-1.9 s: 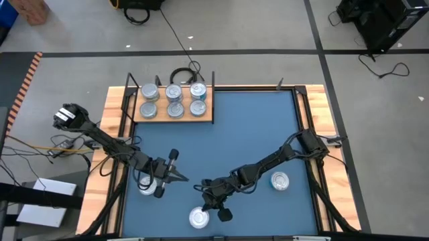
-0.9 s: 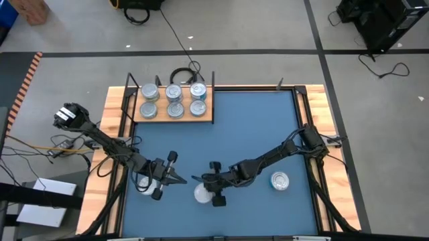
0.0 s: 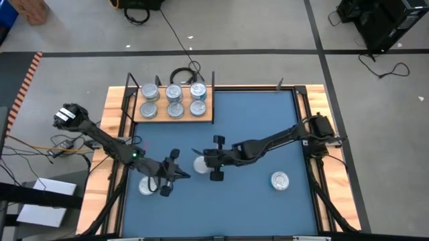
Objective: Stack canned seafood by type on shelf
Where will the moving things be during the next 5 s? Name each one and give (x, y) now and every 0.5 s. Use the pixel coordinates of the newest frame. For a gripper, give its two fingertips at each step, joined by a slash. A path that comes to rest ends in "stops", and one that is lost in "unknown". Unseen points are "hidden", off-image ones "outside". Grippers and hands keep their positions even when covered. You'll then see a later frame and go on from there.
silver seafood can: (202, 165) (202, 165) (202, 165) (202, 165) (204, 163) (202, 159) (205, 169) (208, 176) stops
robot's left gripper: (190, 177)/(190, 177) (192, 172)/(192, 172) (192, 169)/(192, 169) (202, 170)/(200, 174) (202, 167)/(200, 172) (201, 168)/(201, 168) (205, 171)/(205, 172) (208, 172)/(208, 172) (203, 181)/(201, 184) (202, 180)/(199, 184) (202, 181)/(202, 181)
robot's right gripper: (205, 159)/(205, 158) (214, 158)/(214, 158) (221, 144)/(221, 144) (221, 145)/(221, 145) (221, 145)/(221, 145) (221, 144)/(221, 143) (221, 143)/(221, 143) (221, 146)/(221, 145) stops

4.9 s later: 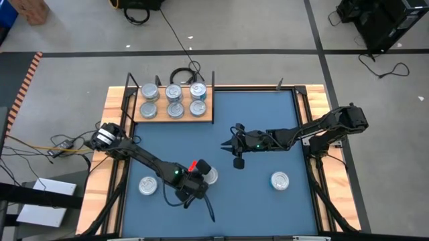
silver seafood can: (209, 175) (209, 176) (211, 173) (211, 171) (211, 171) (211, 171) (211, 171) (211, 169) (211, 166) stops
robot's left gripper: (202, 180)/(202, 181) (206, 183)/(206, 183) (209, 175)/(209, 175) (203, 176)/(203, 176) (203, 170)/(201, 173) (205, 171)/(202, 173) (205, 169)/(203, 171) (205, 175)/(205, 175) (209, 173)/(209, 173) (209, 169)/(209, 169) (208, 158)/(208, 158)
robot's right gripper: (221, 148)/(221, 145) (221, 148)/(221, 145) (222, 151)/(222, 147) (222, 154)/(223, 150) (222, 154)/(223, 150) (222, 154)/(222, 150) (222, 153)/(222, 149) (222, 153)/(222, 149) (224, 160)/(224, 154) (221, 177)/(222, 165) (219, 177)/(219, 171)

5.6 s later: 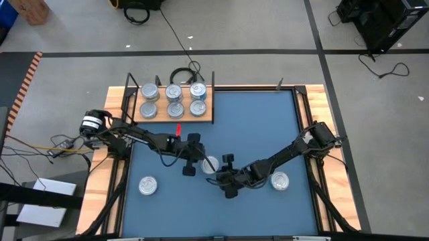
robot's left gripper: (204, 157)/(204, 157) (203, 160)/(203, 160) (203, 159)/(203, 160) (202, 165)/(200, 171) (207, 162)/(205, 172) stops
robot's right gripper: (217, 175)/(217, 172) (217, 177)/(216, 171) (214, 171)/(214, 171) (211, 171)/(211, 171) (208, 167)/(208, 167) (208, 166)/(208, 166) (220, 173)/(219, 169) (220, 170)/(219, 166) (221, 169)/(220, 166) (217, 168)/(217, 167) (214, 168)/(214, 168)

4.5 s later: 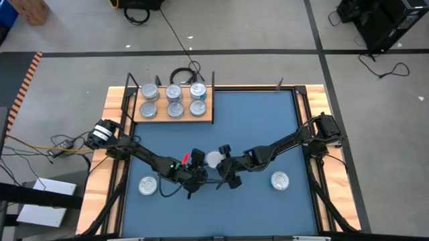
robot's left gripper: (208, 164)/(206, 171) (208, 163)/(206, 171) (208, 164)/(206, 171) (208, 164)/(206, 172) (208, 164)/(206, 172) (204, 161)/(203, 169) (204, 165)/(203, 172) (201, 170)/(200, 176) (203, 165)/(202, 172) stops

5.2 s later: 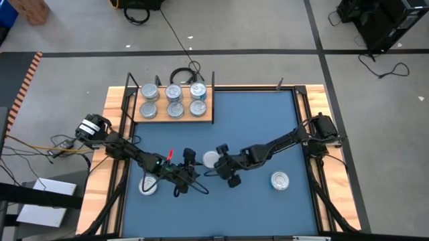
robot's left gripper: (203, 164)/(200, 174) (202, 164)/(200, 174) (202, 164)/(200, 174) (202, 164)/(200, 174) (202, 161)/(201, 171) (203, 162)/(202, 172) (204, 160)/(204, 160) (202, 157)/(202, 157) (203, 158)/(203, 158) (202, 165)/(201, 169) (200, 164)/(199, 170)
robot's right gripper: (218, 170)/(217, 166) (220, 171)/(218, 167) (220, 169)/(218, 166) (216, 169)/(215, 169) (208, 169)/(208, 169) (213, 170)/(213, 168) (221, 169)/(221, 168) (215, 171)/(214, 168) stops

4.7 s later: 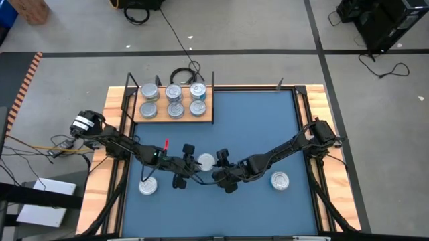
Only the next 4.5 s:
silver seafood can: (206, 162) (206, 162) (206, 162) (206, 162) (207, 161) (207, 160) (209, 161) (209, 161) (208, 157) (209, 154)
robot's left gripper: (202, 164)/(200, 171) (200, 164)/(199, 168) (199, 164)/(198, 168) (199, 164)/(197, 168) (202, 164)/(200, 168) (204, 166)/(204, 166) (208, 167)/(208, 167) (209, 168)/(209, 168) (210, 170)/(210, 170) (207, 162)/(207, 164)
robot's right gripper: (215, 172)/(214, 166) (215, 172)/(214, 166) (215, 172)/(214, 166) (214, 172)/(213, 166) (214, 173)/(212, 166) (215, 173)/(214, 166) (216, 174)/(214, 163) (212, 170)/(212, 159) (210, 167)/(210, 161) (211, 164)/(211, 163)

